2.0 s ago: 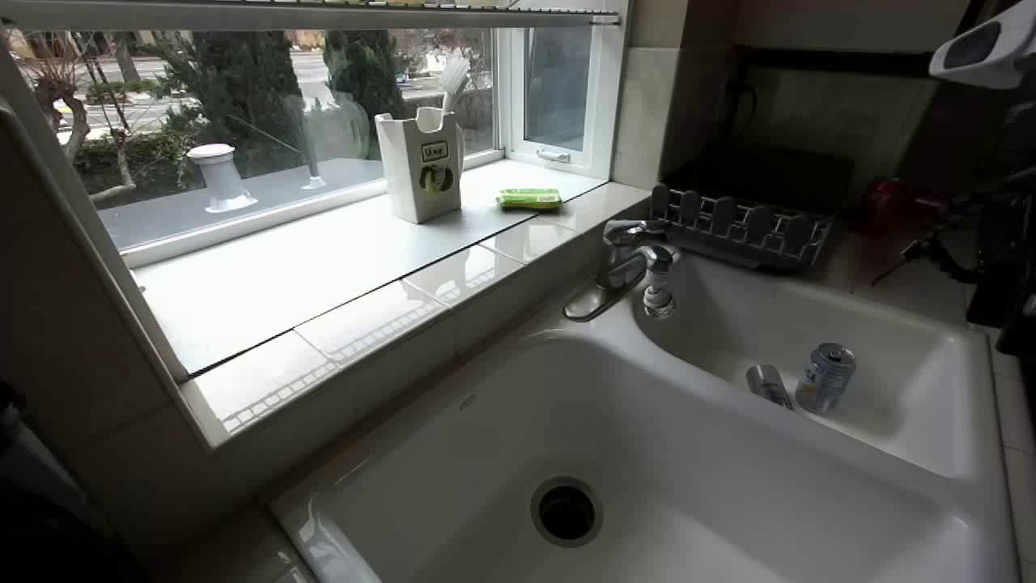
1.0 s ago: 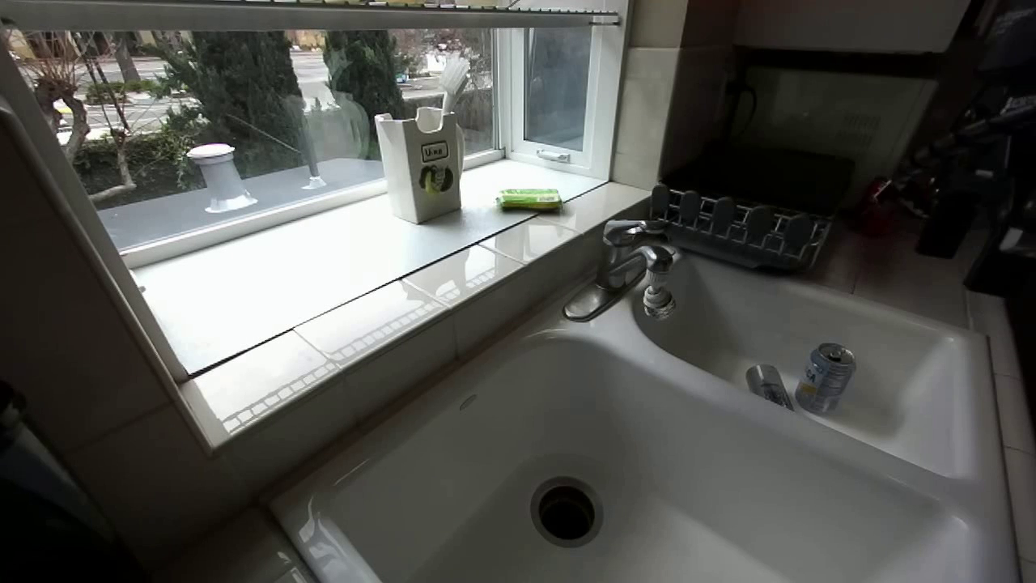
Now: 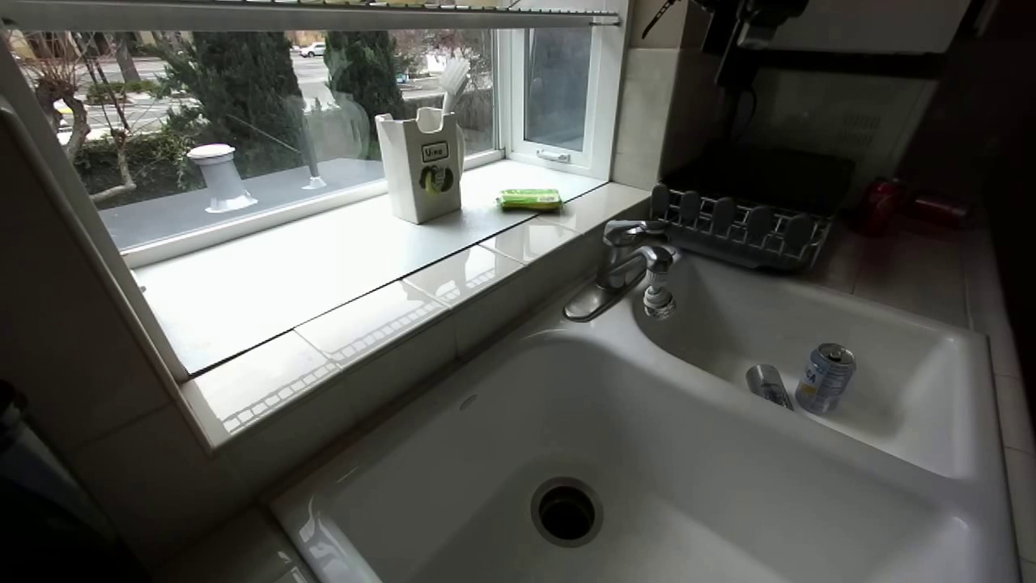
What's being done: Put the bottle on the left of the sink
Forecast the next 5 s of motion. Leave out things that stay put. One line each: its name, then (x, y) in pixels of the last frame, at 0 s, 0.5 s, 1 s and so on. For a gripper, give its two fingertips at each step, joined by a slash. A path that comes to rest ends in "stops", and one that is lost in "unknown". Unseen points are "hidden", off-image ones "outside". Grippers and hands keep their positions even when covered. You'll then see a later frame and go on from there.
gripper: (713, 52)/(728, 85) (693, 40)/(703, 71) outside outside outside outside outside outside outside outside outside

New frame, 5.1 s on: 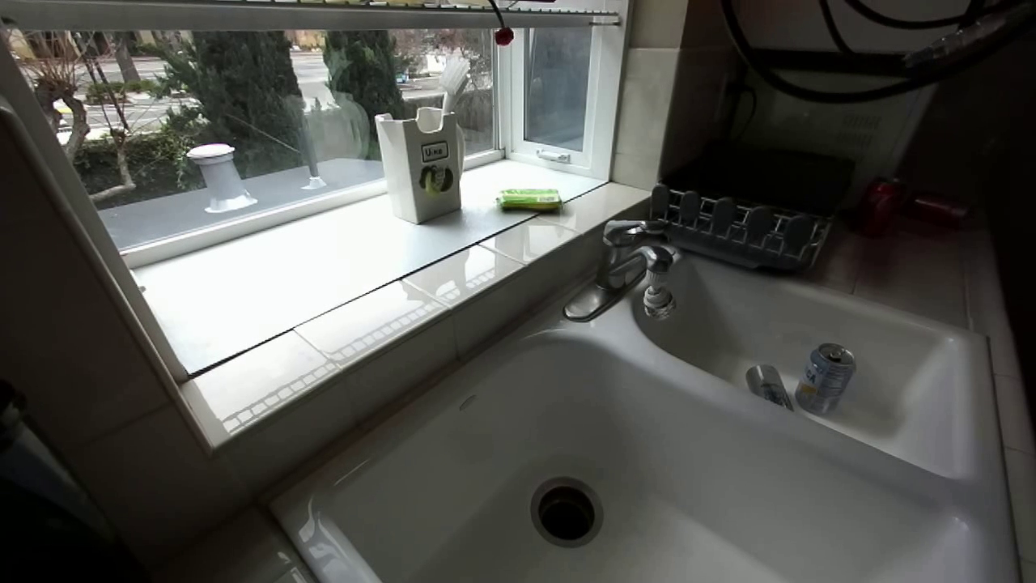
soap pump bottle with blue label: hidden hidden hidden hidden hidden hidden hidden hidden hidden (465, 92) (424, 212)
gripper: outside outside outside outside outside outside outside outside/(473, 1) (476, 128)/(484, 149) (477, 135)/(487, 157) (430, 265)/(451, 298)

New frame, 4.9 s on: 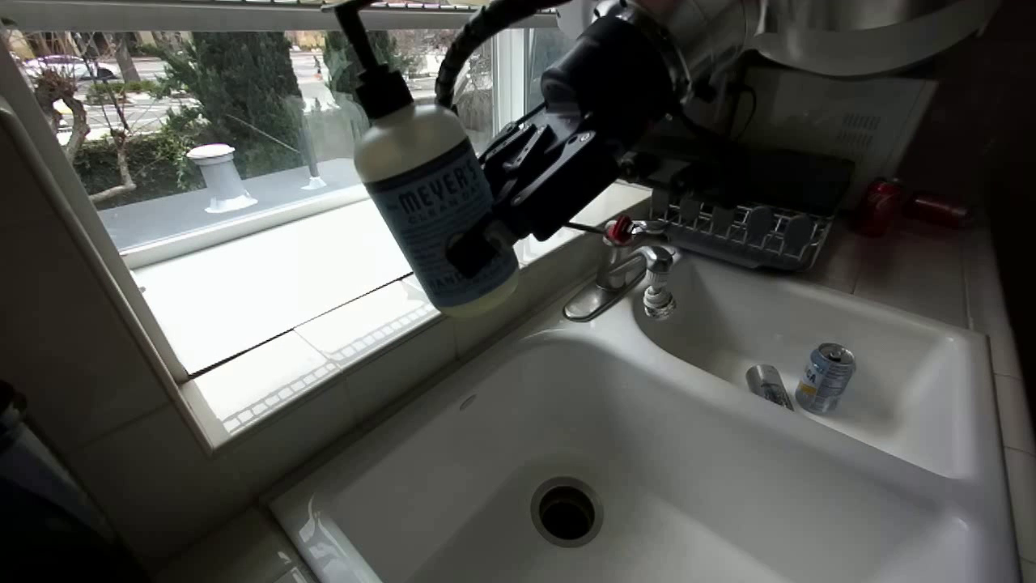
soap pump bottle with blue label: (431, 191) (385, 349) (368, 449) (346, 513) (319, 557) (299, 577) (295, 581) (302, 580) stops
gripper: (437, 243)/(457, 274) (398, 384)/(428, 437) (373, 475)/(409, 542) (362, 526)/outside (330, 568)/outside outside (294, 578)/outside (289, 545)/outside (331, 471)/(370, 540) (357, 441)/(392, 506) (364, 361)/(357, 426)

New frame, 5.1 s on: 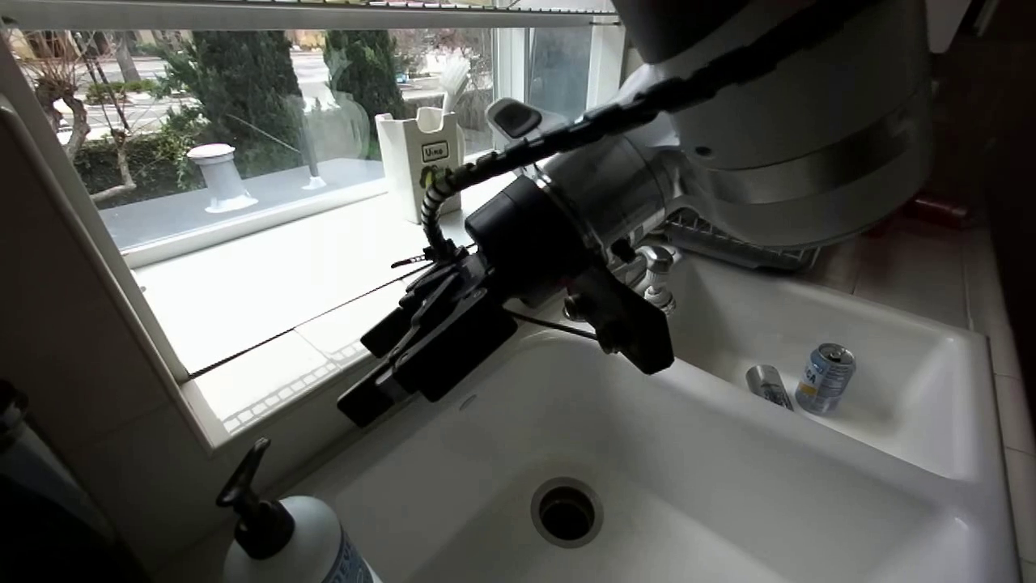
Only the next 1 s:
gripper: (368, 353)/(353, 417) (463, 408)/(435, 473) (519, 411)/(485, 481)

